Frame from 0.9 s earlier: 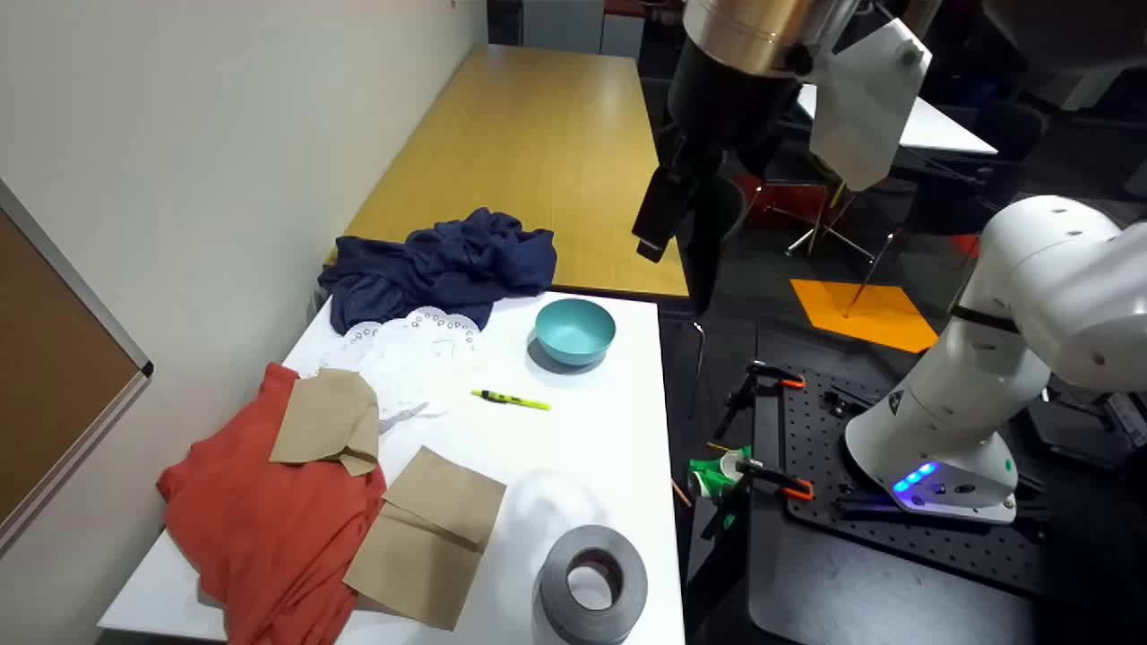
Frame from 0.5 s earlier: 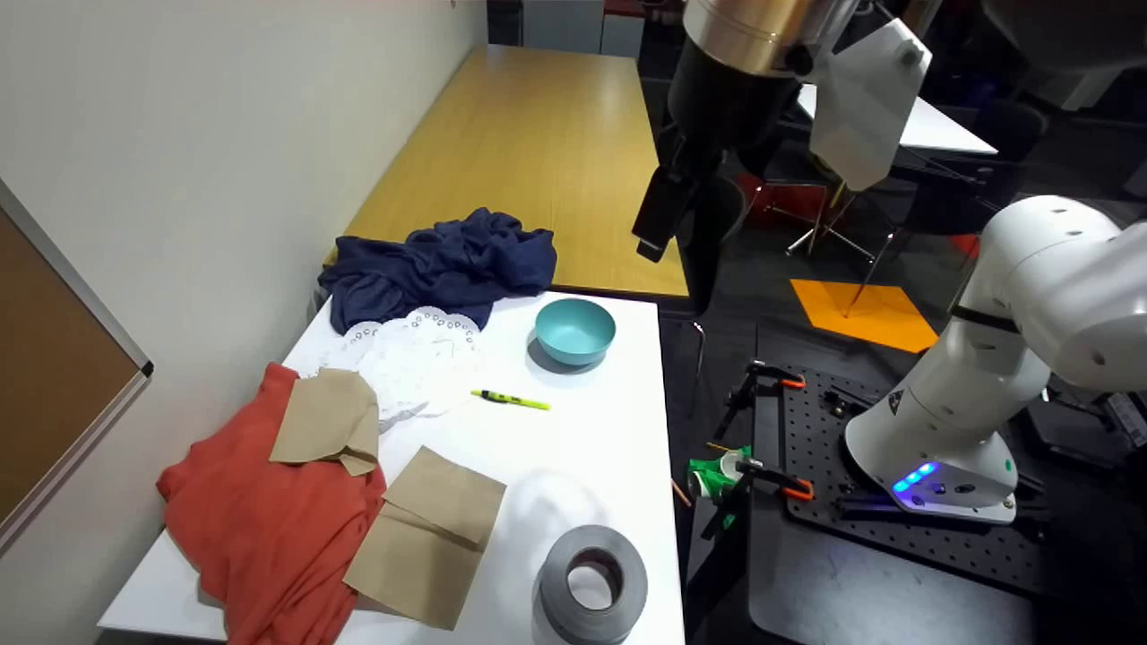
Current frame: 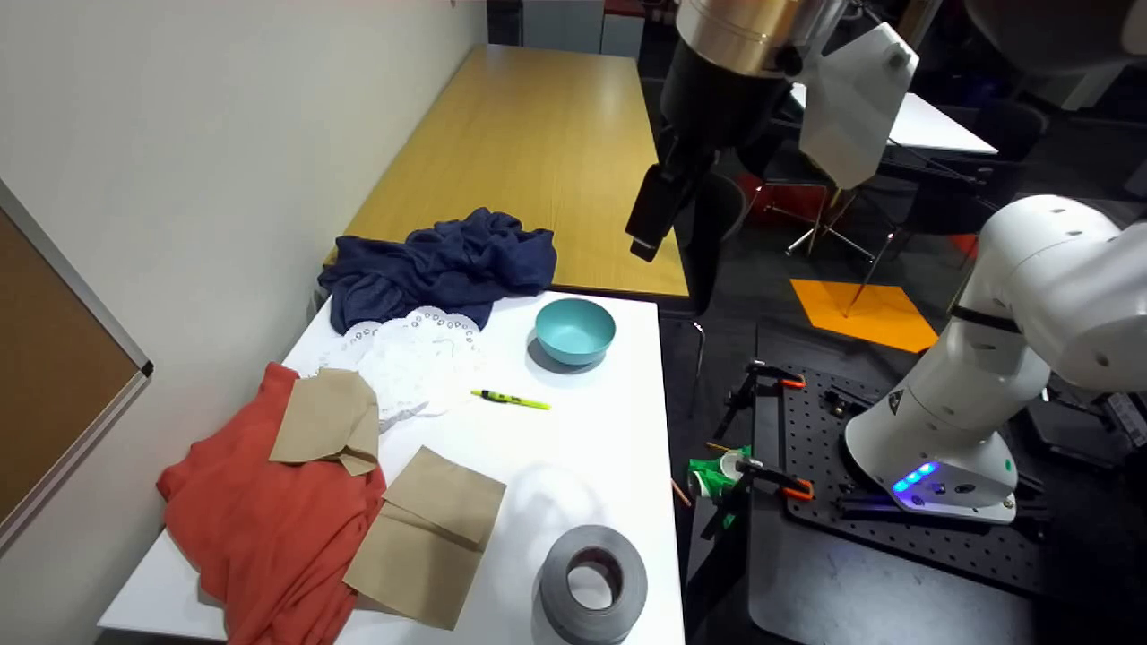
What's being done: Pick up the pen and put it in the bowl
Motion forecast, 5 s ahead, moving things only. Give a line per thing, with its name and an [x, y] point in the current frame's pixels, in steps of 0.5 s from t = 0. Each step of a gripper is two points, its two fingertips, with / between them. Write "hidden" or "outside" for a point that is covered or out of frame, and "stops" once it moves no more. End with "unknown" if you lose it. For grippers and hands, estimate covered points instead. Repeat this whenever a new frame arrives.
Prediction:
gripper: [678, 195]/[640, 251] [618, 223]/[584, 269] [592, 268]/[565, 308] [571, 309]/[549, 346] [561, 324]/[539, 360] [558, 326]/[537, 362] [536, 335]/[519, 370] [520, 354]/[504, 389] [515, 371]/[499, 405] [513, 378]/[497, 411] [506, 390]/[499, 404]

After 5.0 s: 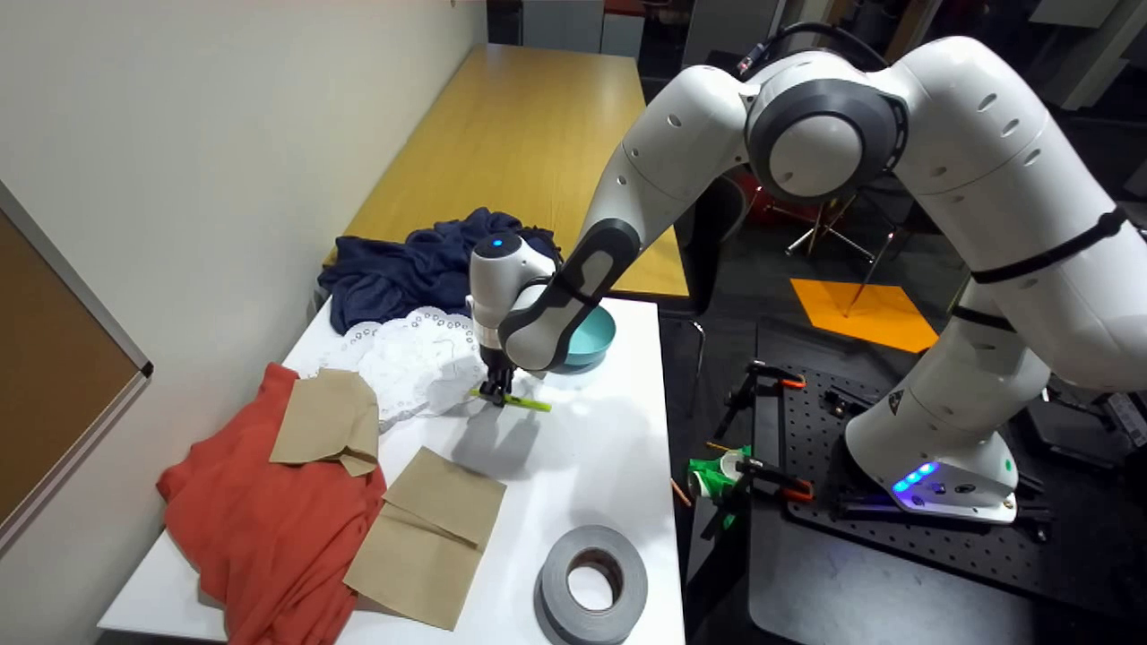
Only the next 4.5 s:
yellow-green pen: [511, 400] [509, 393] [513, 350] [540, 315] [553, 303] [564, 301] [569, 311] [568, 325] stops
gripper: [506, 390]/[499, 404] [499, 388]/[495, 394] [500, 338]/[494, 344] [528, 300]/[522, 305] [545, 287]/[538, 291] [557, 278]/[550, 281] [566, 288]/[559, 290] [573, 288]/[549, 294] [567, 284]/[528, 294] [562, 277]/[523, 292]

